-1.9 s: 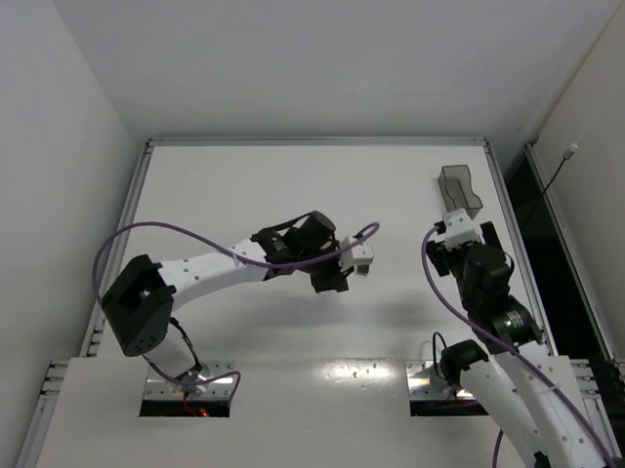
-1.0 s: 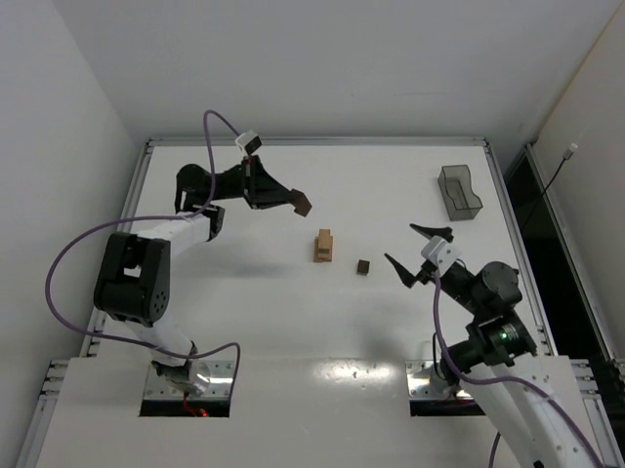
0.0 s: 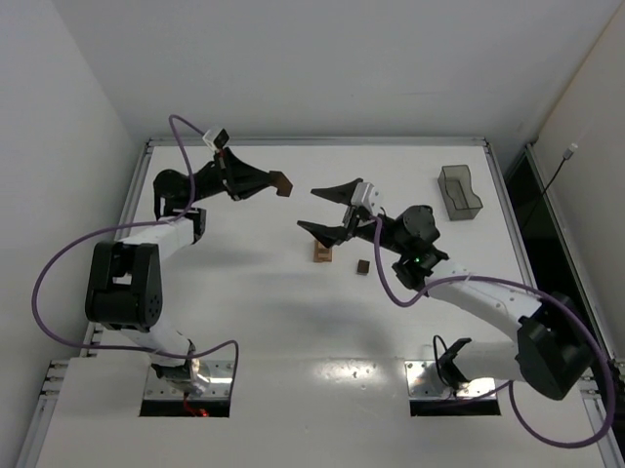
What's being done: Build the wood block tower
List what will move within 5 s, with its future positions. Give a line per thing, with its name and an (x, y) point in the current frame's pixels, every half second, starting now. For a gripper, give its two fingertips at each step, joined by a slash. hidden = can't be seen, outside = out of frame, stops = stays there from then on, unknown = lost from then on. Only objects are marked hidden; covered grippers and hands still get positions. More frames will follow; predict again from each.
long dark brown wood block: (281, 183) (279, 190) (278, 192) (279, 191) (279, 191) (282, 194) (324, 209) hidden hidden hidden hidden
robot's left gripper: (274, 180)/(273, 179) (271, 187)/(271, 186) (271, 190)/(270, 189) (272, 188)/(272, 187) (272, 188)/(272, 188) (274, 201)/(263, 186) (224, 180)/(244, 169) (189, 215)/(219, 199) (186, 224)/(217, 209) (185, 229)/(216, 213) (188, 229)/(218, 214)
robot's right gripper: (299, 223)/(308, 197) (291, 215)/(300, 189) (286, 210)/(295, 185) (279, 214)/(286, 192) (280, 204)/(283, 195) (284, 207)/(287, 198) (325, 216)/(331, 212) (330, 221)/(338, 221) (314, 226)/(322, 226) (313, 235)/(322, 235) (319, 238)/(327, 239)

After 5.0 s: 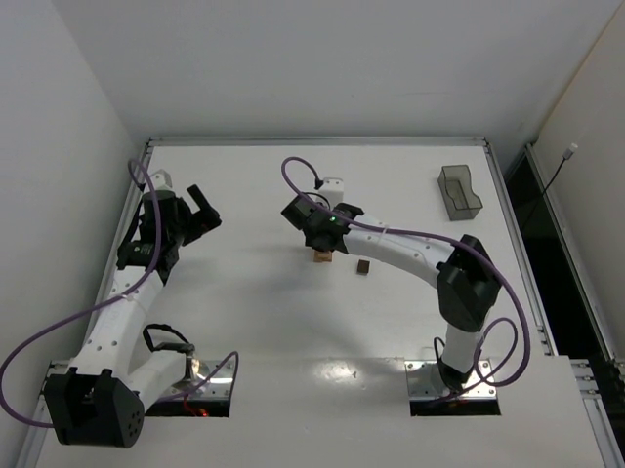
robot's left gripper: (188, 229)/(218, 214) (189, 229)/(219, 213) (190, 228)/(219, 212) (190, 228)/(220, 212) (190, 228)/(220, 213) (191, 228)/(220, 213) (191, 230)/(220, 215) (203, 226)/(233, 216) (273, 218)/(279, 218) (293, 232)/(295, 232) (312, 227)/(318, 228)
robot's right gripper: (318, 238)/(326, 238) (322, 238)/(329, 239) (317, 236)/(325, 237) (317, 238)/(325, 238) (319, 238)/(326, 238) (309, 241)/(336, 241) (313, 244)/(345, 232) (372, 255)/(395, 232) (388, 253)/(413, 236) stops

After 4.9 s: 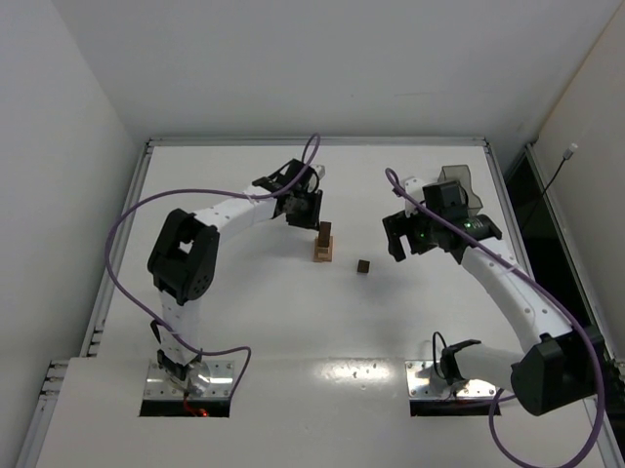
small dark brown wood cube: (363, 266) (363, 266) (363, 266) (363, 266) (363, 266) hidden hidden hidden (363, 265) (350, 225) (342, 205)
robot's left gripper: (312, 227)/(318, 228) (305, 228)/(305, 228) (244, 215)/(266, 214) (232, 220)/(257, 217) (235, 223)/(259, 220) (236, 222)/(260, 218) (236, 222)/(260, 218) (236, 221)/(259, 217) (238, 222)/(261, 217) (244, 236)/(265, 232) (268, 222)/(289, 240)
robot's right gripper: (389, 250)/(414, 238) (389, 251)/(412, 240) (378, 272)/(394, 261) (376, 277)/(381, 249) (371, 275)/(367, 247) (361, 281)/(361, 257) (358, 277)/(360, 254) (358, 273)/(359, 261) (358, 270)/(359, 263) (345, 224)/(348, 221) (339, 201)/(339, 203)

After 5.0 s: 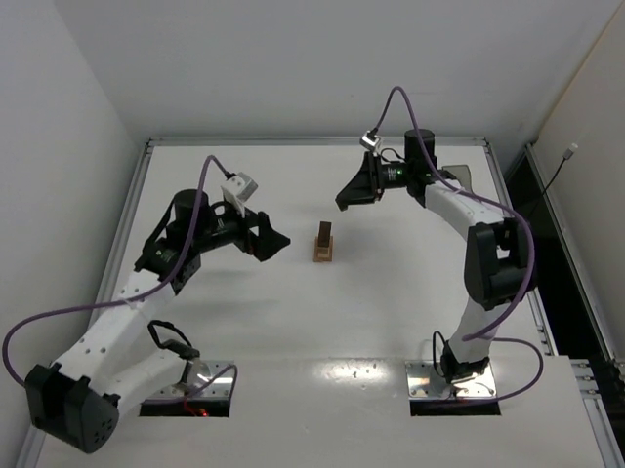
small dark brown wood cube: (342, 205) (327, 201) (321, 202) (308, 214) (303, 214) (300, 217) (299, 218) (301, 223) (319, 213) (319, 194) (313, 196)
robot's left gripper: (268, 222)/(289, 240) (286, 234)/(299, 252) (289, 216)/(308, 239) (292, 213)/(311, 235) (296, 215)/(310, 232) (296, 215)/(310, 230) (299, 217)/(305, 224) (300, 220)/(306, 227) (313, 217)/(319, 223) (332, 168)/(338, 171) (311, 194)/(317, 195)
robot's right gripper: (339, 201)/(339, 203) (325, 192)/(324, 195) (318, 199)/(317, 202) (306, 211)/(304, 214) (299, 214)/(297, 217) (296, 217)/(294, 220) (297, 218)/(295, 221) (299, 213)/(294, 220) (345, 166)/(351, 172) (397, 182)/(418, 178) (408, 198)/(430, 195)

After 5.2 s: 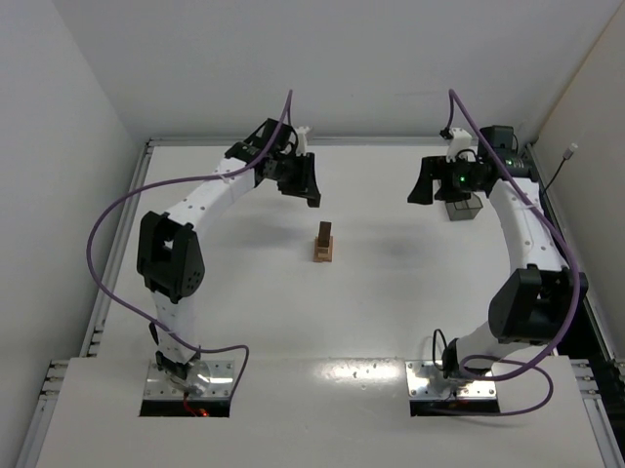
small dark brown wood cube: (313, 202) (317, 216) (319, 223) (320, 228) (321, 229) stops
robot's left gripper: (313, 197)/(319, 197) (317, 211)/(323, 211) (321, 217)/(327, 218) (320, 223)/(326, 224) (322, 224)/(327, 225) stops

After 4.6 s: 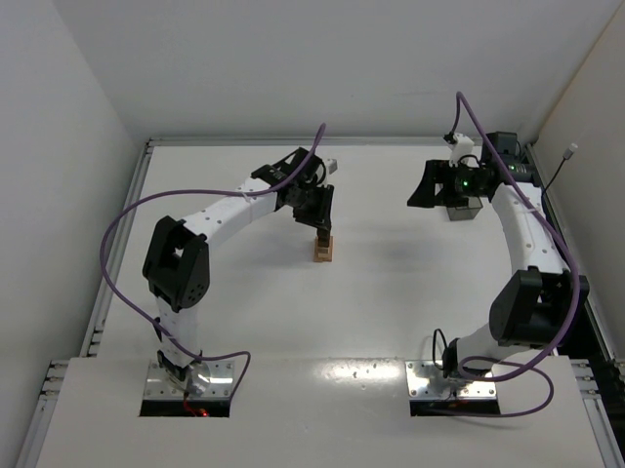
robot's left gripper: (324, 227)/(330, 229) (324, 227)/(330, 229) (320, 226)/(334, 229) (316, 220)/(332, 224) (295, 207)/(318, 214) (254, 211)/(284, 212) (213, 228)/(243, 219) (216, 227)/(246, 218) (218, 227)/(247, 217) (219, 227)/(248, 217) (211, 234)/(242, 230)
robot's right gripper: (409, 202)/(428, 201) (409, 202)/(427, 201) (409, 202)/(427, 201) (409, 205)/(426, 203) (400, 220)/(416, 211) (377, 237)/(377, 237) (351, 239)/(351, 239) (343, 237)/(344, 237) (333, 235)/(337, 235) (336, 233)/(339, 232) (400, 211)/(419, 207)

